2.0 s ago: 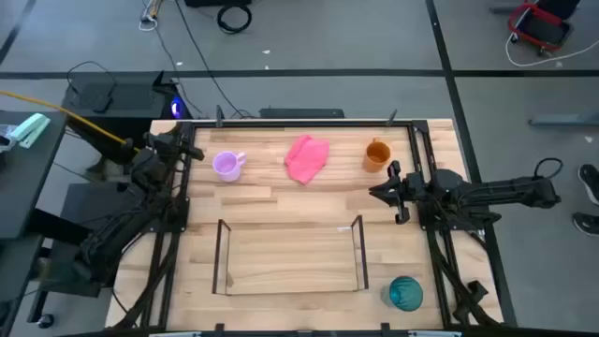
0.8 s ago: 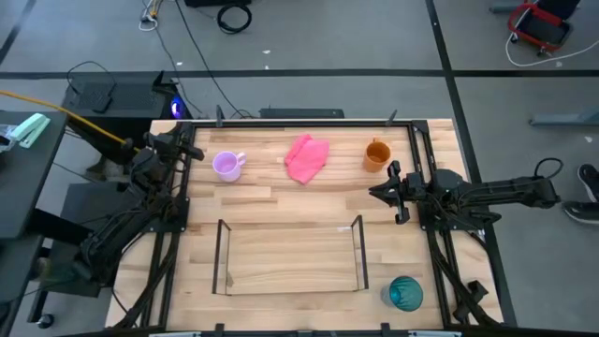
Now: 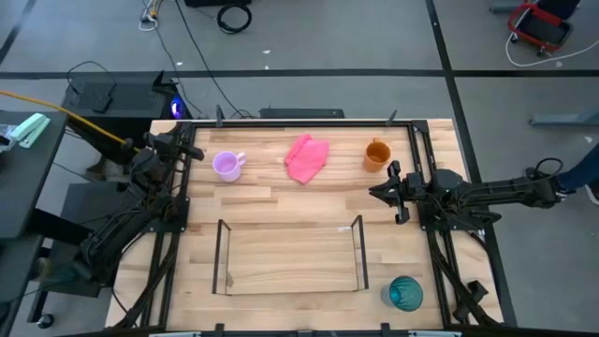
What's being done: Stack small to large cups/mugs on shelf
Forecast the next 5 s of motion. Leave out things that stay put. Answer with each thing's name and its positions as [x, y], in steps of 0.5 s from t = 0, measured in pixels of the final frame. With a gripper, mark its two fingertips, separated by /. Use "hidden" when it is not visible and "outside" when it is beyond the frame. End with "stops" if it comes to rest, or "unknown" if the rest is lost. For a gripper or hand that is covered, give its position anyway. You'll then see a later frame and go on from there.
robot's left gripper: [183, 123]/[191, 126] [183, 123]/[191, 126] [183, 123]/[191, 126] [183, 123]/[191, 126] [183, 123]/[191, 126] [183, 123]/[191, 125] [181, 121]/[190, 123] [182, 122]/[186, 120] [186, 128]/[190, 126] [192, 120]/[196, 122] [192, 114]/[194, 116]

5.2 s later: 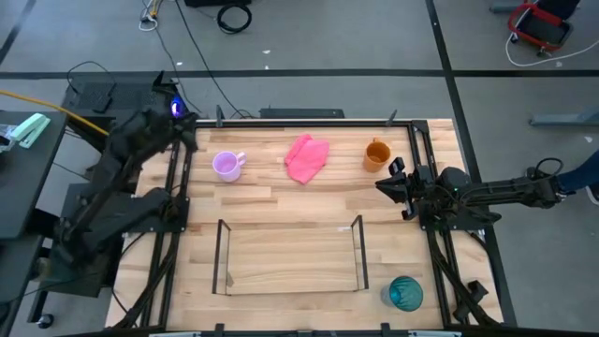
purple mug: [227, 166] [227, 166] [227, 166] [227, 166] [227, 166] [227, 166] [227, 165] [232, 167] [241, 171] [247, 184] [245, 232]
robot's left gripper: [198, 114]/[200, 115] [207, 136]/[209, 137] [217, 151]/[222, 155] [215, 153]/[221, 158] [216, 151]/[222, 156] [216, 152]/[223, 157] [218, 154]/[222, 157] [221, 156]/[221, 157] [230, 151]/[230, 151] [245, 169]/[245, 170] [247, 215]/[246, 216]

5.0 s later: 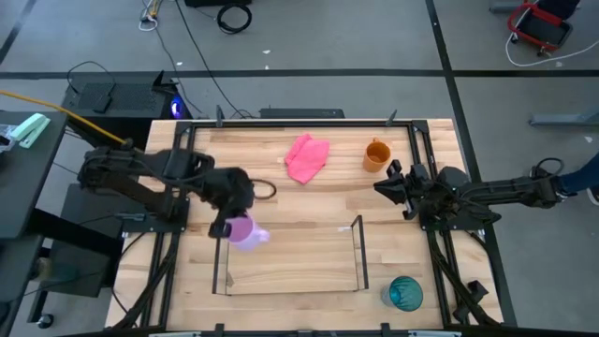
purple mug: [245, 232] [251, 250] [252, 242] [251, 255] [251, 263] [252, 264] [255, 262] stops
robot's left gripper: [247, 215]/[246, 216] [254, 233]/[254, 234] [258, 230]/[258, 230] [261, 243]/[261, 243] [262, 251]/[262, 252] [264, 255]/[264, 255] [267, 250]/[264, 254] [268, 239]/[265, 246] [243, 243]/[242, 252] [235, 267]/[235, 274] [241, 278]/[242, 284]
robot's right gripper: [375, 186]/[374, 183] [379, 186]/[377, 183] [353, 195]/[352, 192] [352, 207]/[351, 205] [352, 207]/[351, 205] [351, 208]/[350, 205] [349, 209]/[348, 207] [349, 209]/[348, 207] [349, 209]/[348, 207] [357, 219]/[355, 216] [358, 249]/[357, 247]

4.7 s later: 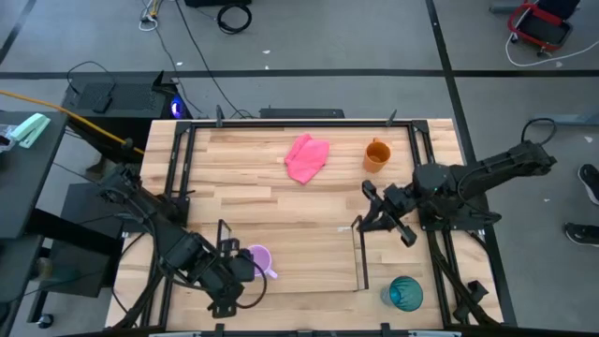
robot's left gripper: [244, 280]/[244, 288] [244, 285]/[246, 289] [248, 275]/[250, 276] [257, 273]/[258, 274] [250, 242]/[251, 243] [255, 233]/[258, 239] [256, 237]/[258, 246] [255, 233]/[257, 241] [254, 236]/[257, 244] stops
robot's right gripper: [358, 234]/[356, 231] [360, 252]/[358, 250] [358, 250]/[357, 248] [356, 248]/[355, 246] stops

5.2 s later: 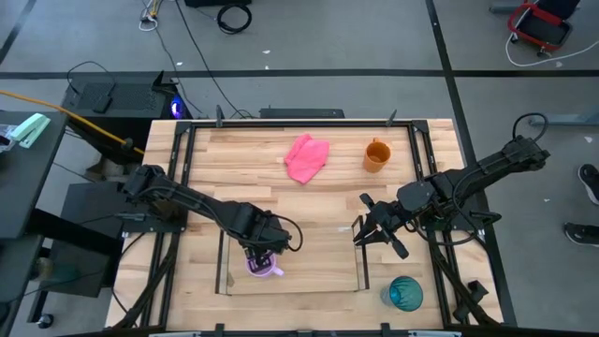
robot's left gripper: [254, 238]/[257, 248] [255, 242]/[256, 244] [255, 244]/[255, 244] [262, 244]/[261, 245] [265, 248]/[265, 248] stops

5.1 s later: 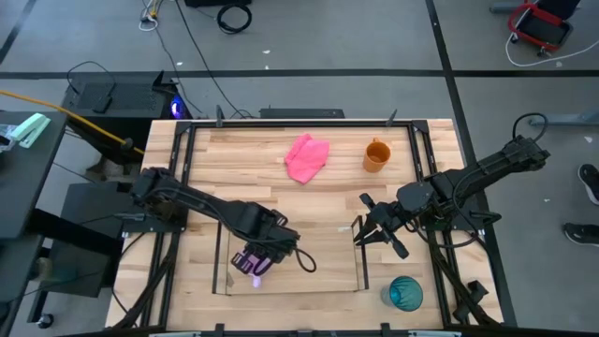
robot's left gripper: [266, 246]/[265, 248] [263, 244]/[262, 245] [248, 203]/[248, 204] [228, 151]/[228, 151] [223, 136]/[224, 138] [230, 127]/[230, 127] [237, 126]/[237, 126] [238, 153]/[239, 154] stops
robot's right gripper: [356, 246]/[354, 242] [356, 246]/[354, 242] [351, 237]/[349, 234] [341, 174]/[341, 170] [348, 124]/[349, 121] [372, 116]/[374, 114] [395, 134]/[398, 133] [385, 155]/[387, 153] [371, 163]/[373, 158] [372, 160]/[375, 155] [373, 165]/[376, 160]

